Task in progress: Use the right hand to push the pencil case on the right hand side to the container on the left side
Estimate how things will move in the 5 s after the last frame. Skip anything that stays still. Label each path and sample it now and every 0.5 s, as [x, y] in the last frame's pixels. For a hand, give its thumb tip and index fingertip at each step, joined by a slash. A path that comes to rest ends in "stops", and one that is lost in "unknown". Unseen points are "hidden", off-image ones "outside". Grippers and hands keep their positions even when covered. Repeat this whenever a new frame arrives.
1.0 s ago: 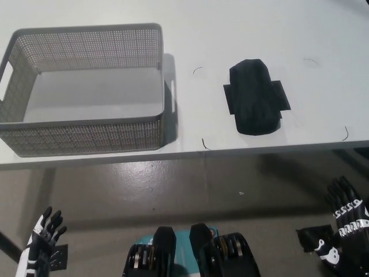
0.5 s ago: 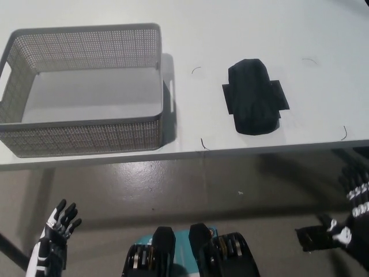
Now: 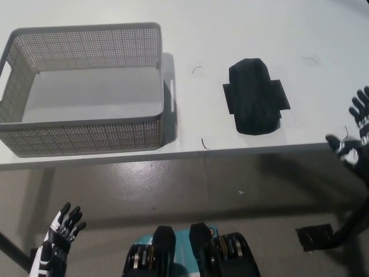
black pencil case: [255, 97] [255, 97] [255, 97] [255, 97] [235, 100] [199, 107] [182, 110] [182, 109] [187, 110] stops
left robot hand: [47, 244]/[69, 203] [51, 243]/[75, 202] [60, 252]/[85, 207] [60, 254]/[86, 208] [58, 252]/[84, 206] [57, 250]/[83, 203] [56, 247]/[83, 200] [53, 243]/[80, 195] [50, 235]/[76, 188] [46, 232]/[72, 185] [36, 228]/[62, 180]
right robot hand: [327, 137]/[368, 85] [309, 82]/[342, 48] [285, 59]/[312, 40] [253, 67]/[274, 50] [234, 76]/[253, 59] [200, 83]/[220, 67] [177, 83]/[196, 67] [191, 73]/[213, 52] [240, 60]/[269, 26] [281, 103]/[315, 56] [297, 188]/[333, 126]

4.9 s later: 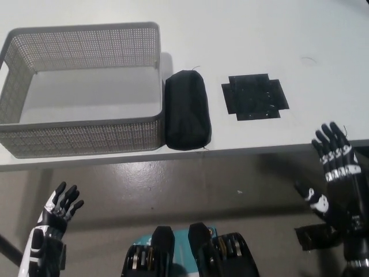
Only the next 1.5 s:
left robot hand: [38, 230]/[63, 182] [29, 219]/[55, 170] [30, 208]/[54, 162] [30, 214]/[54, 168]
right robot hand: [296, 184]/[332, 123] [300, 203]/[334, 141] [303, 197]/[333, 138] [303, 214]/[329, 156]

